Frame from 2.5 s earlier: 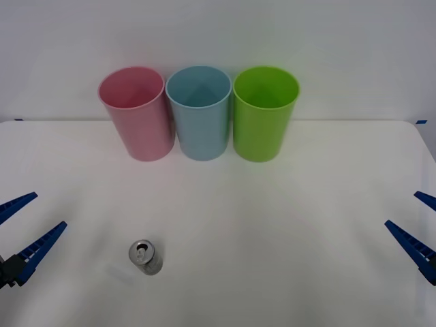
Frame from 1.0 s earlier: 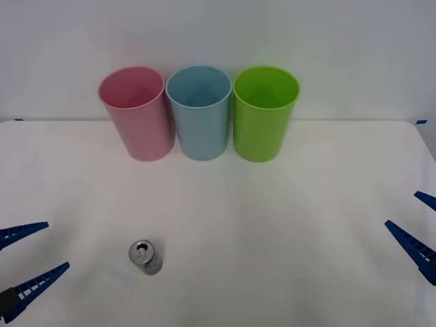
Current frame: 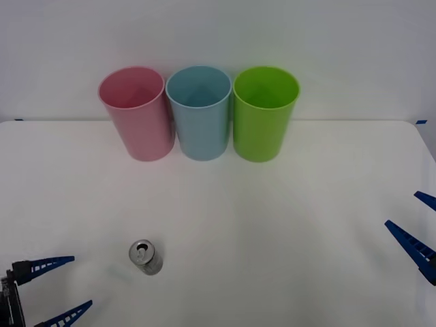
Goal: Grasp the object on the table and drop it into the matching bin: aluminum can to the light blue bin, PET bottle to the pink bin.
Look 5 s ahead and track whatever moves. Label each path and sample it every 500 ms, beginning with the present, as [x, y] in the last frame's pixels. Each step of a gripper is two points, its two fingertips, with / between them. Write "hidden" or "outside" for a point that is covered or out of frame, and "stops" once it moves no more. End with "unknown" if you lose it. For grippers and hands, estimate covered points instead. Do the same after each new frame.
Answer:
aluminum can: [146, 258] [146, 258] [146, 258] [146, 258] [146, 258] [146, 258] [146, 258] [146, 257] [144, 255] [139, 253] [120, 249]
robot's left gripper: [89, 302]/[73, 261] [112, 298]/[92, 258] [127, 293]/[105, 256] [141, 287]/[118, 251] [155, 280]/[132, 246] [163, 276]/[140, 242] [167, 273]/[144, 239] [168, 272]/[145, 239] [159, 258]/[153, 250] [154, 255]/[152, 253] [137, 250]/[135, 248]

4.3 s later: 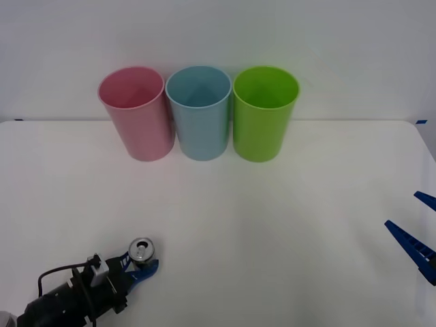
aluminum can: [144, 254] [129, 252] [101, 243] [67, 233] [67, 196] [81, 162] [98, 125] [122, 92] [145, 65] [162, 48] [175, 37]
robot's left gripper: [156, 255]/[154, 253] [143, 254]/[141, 251] [121, 243]/[119, 240] [84, 229]/[82, 227] [83, 195]/[81, 193] [97, 157]/[95, 155] [116, 124]/[114, 123] [135, 86]/[132, 85] [160, 61]/[157, 60] [174, 46]/[171, 45] [188, 34]/[185, 34]

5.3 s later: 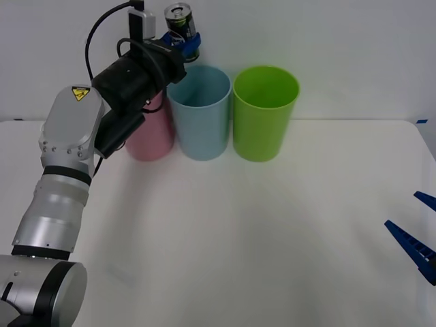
aluminum can: [182, 33] [190, 56] [204, 113] hidden hidden hidden hidden hidden hidden hidden hidden
robot's left gripper: [193, 32]/[190, 31] [200, 34]/[190, 31] [217, 38]/[179, 26] [216, 42]/[178, 31] [200, 55]/[163, 45] [179, 78]/[142, 66] [147, 106]/[112, 91] [110, 139]/[77, 118] [77, 174]/[44, 145] [59, 201]/[27, 168] [56, 217]/[24, 183]

